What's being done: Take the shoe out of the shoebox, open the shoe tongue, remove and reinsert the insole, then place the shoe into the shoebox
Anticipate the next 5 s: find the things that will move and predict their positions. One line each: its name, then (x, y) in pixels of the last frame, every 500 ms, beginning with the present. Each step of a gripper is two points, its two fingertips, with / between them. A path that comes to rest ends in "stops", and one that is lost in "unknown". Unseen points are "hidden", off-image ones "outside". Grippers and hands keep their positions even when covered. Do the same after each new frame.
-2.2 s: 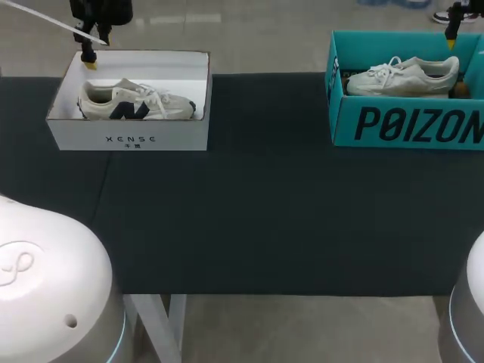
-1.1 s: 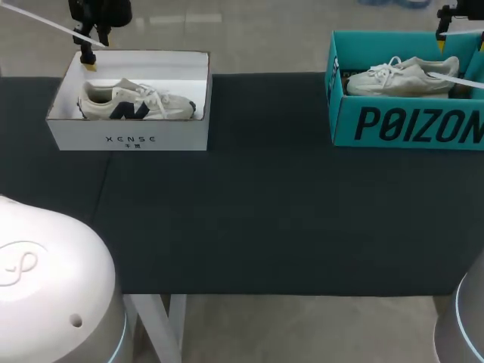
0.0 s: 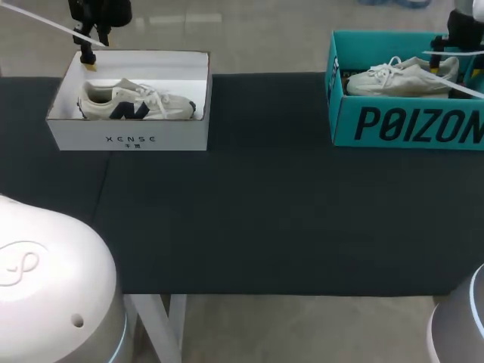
white sneaker: (405, 80) (405, 80) (405, 80) (405, 80) (405, 80) (405, 80) (406, 78) (407, 71) (409, 55) (406, 33) (398, 33)
robot's right gripper: (436, 76)/(468, 76) (432, 82)/(463, 82) (431, 84)/(461, 84) (438, 82)/(459, 81) (441, 82)/(460, 82) (444, 82)/(459, 81) (453, 80)/(459, 79) (456, 68)/(462, 68) (464, 61)/(470, 61) (468, 35)/(475, 35) (458, 35)/(465, 34)

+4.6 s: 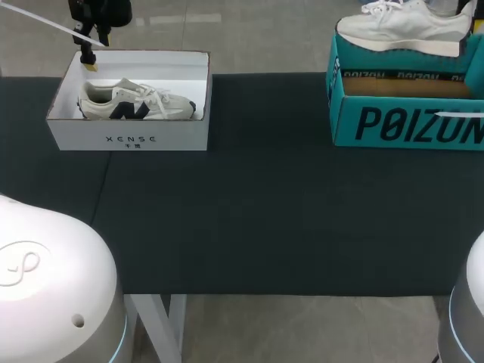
white sneaker: (405, 29) (396, 34) (387, 50) (370, 72) (333, 119) (318, 145) (302, 170) (291, 191) (288, 197) stops
robot's right gripper: (464, 33)/(471, 33) (458, 37)/(465, 36) (460, 41)/(468, 40) (438, 77)/(446, 76) (390, 109)/(397, 108) (363, 144)/(369, 143) (357, 168)/(363, 168) (350, 180)/(356, 179) (348, 190)/(354, 189) (338, 187)/(367, 186) (336, 159)/(373, 154)

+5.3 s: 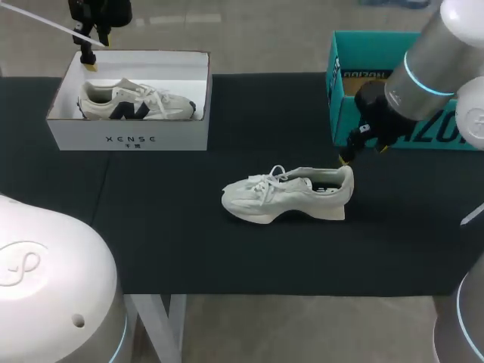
robot's right gripper: (344, 162)/(375, 151) (358, 168)/(374, 148) (378, 173)/(374, 147) (378, 179)/(362, 150) (374, 184)/(364, 156) (365, 201)/(360, 170) (352, 208)/(349, 178) (344, 212)/(341, 182) (335, 211)/(332, 181) (329, 213)/(326, 184) (327, 212)/(324, 186)

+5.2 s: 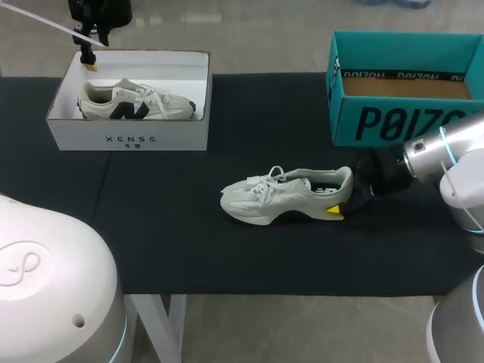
robot's left gripper: (104, 48)/(93, 70) (125, 54)/(119, 77) (135, 56)/(134, 80) (134, 57)/(147, 77) (128, 59)/(154, 70) (152, 68)/(188, 66) (190, 92)/(227, 93) (226, 120)/(262, 112) (260, 139)/(297, 137) (266, 150)/(303, 151) (266, 155)/(304, 152)

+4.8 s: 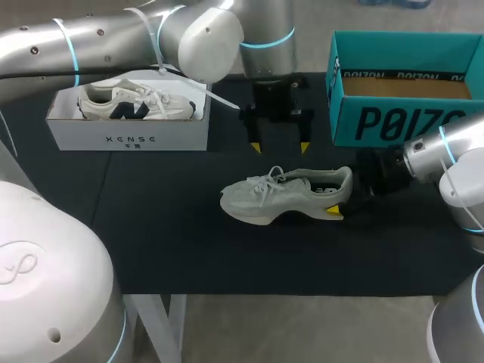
robot's left gripper: (265, 150)/(302, 150) (272, 169)/(311, 170) (284, 174)/(321, 178) (279, 173)/(315, 182) (276, 180)/(311, 189) (263, 169)/(299, 178) (268, 173)/(290, 175) (283, 175)/(284, 175) (262, 169)/(263, 169) (234, 180)/(235, 180) (223, 186)/(243, 186)

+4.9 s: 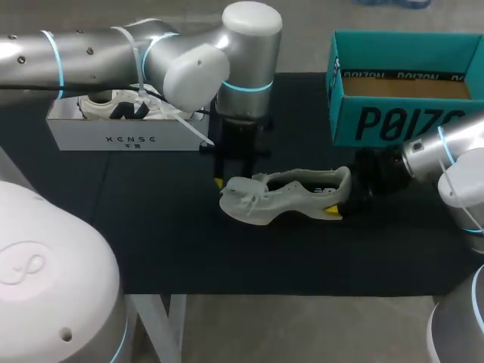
robot's left gripper: (224, 186)/(239, 186) (218, 156)/(255, 156) (226, 132)/(264, 140) (250, 118)/(271, 131) (298, 138)/(298, 139) (309, 152)/(309, 152) (309, 154)/(309, 154) (312, 173)/(312, 173) (314, 183)/(314, 183) (311, 191)/(311, 191) (300, 199)/(300, 199)

